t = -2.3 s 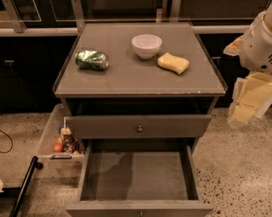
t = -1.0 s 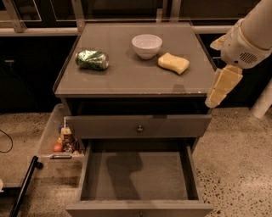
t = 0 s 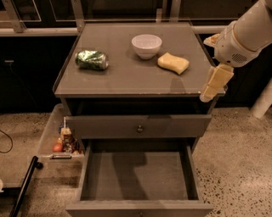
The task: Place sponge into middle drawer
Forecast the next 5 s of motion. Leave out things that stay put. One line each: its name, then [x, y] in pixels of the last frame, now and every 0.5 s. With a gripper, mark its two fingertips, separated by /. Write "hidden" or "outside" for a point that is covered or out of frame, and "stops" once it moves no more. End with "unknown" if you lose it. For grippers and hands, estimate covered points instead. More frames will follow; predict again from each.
robot gripper: [204, 99]/[204, 42] [196, 93]/[202, 43] [192, 89]/[200, 43] [188, 86]/[198, 42] [178, 80]/[194, 40] [177, 75]/[195, 41] [174, 71]/[194, 42] [170, 73]/[190, 44] [166, 76]/[185, 47] [166, 75]/[182, 50] [167, 70]/[176, 56]

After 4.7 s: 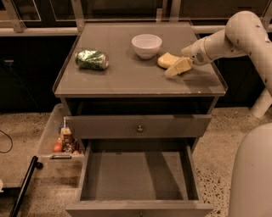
yellow sponge: [173, 63] [173, 63] [172, 63] [173, 63] [171, 64] [173, 69] [175, 76] [183, 91] [186, 105] [187, 118] [184, 130]
robot gripper: [166, 74]/[181, 51] [168, 69]/[176, 56] [169, 67]/[174, 57] [169, 67]/[174, 57] [168, 69]/[173, 59] [170, 75]/[175, 62] [171, 84]/[177, 68] [179, 99]/[184, 83] [182, 113]/[186, 96] [182, 126]/[186, 109] [180, 138]/[183, 122]

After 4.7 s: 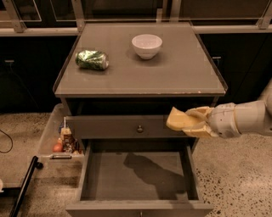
yellow sponge: [187, 122] [182, 134] [177, 147] [173, 155] [168, 157] [159, 161] [150, 164] [150, 166] [151, 166] [152, 166] [151, 168]
robot gripper: [183, 130]/[186, 113] [178, 142]/[181, 126] [174, 154]/[176, 139] [171, 162]/[173, 148] [165, 164]/[168, 151] [157, 168]/[159, 155] [149, 171]/[150, 158] [149, 172]/[150, 159] [150, 172]/[151, 160] [150, 172]/[152, 160] [150, 177]/[152, 160]

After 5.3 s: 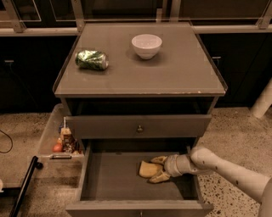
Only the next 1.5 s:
robot gripper: [150, 181]/[151, 161] [158, 184]/[158, 154] [167, 188]/[164, 147] [173, 190]/[168, 142]

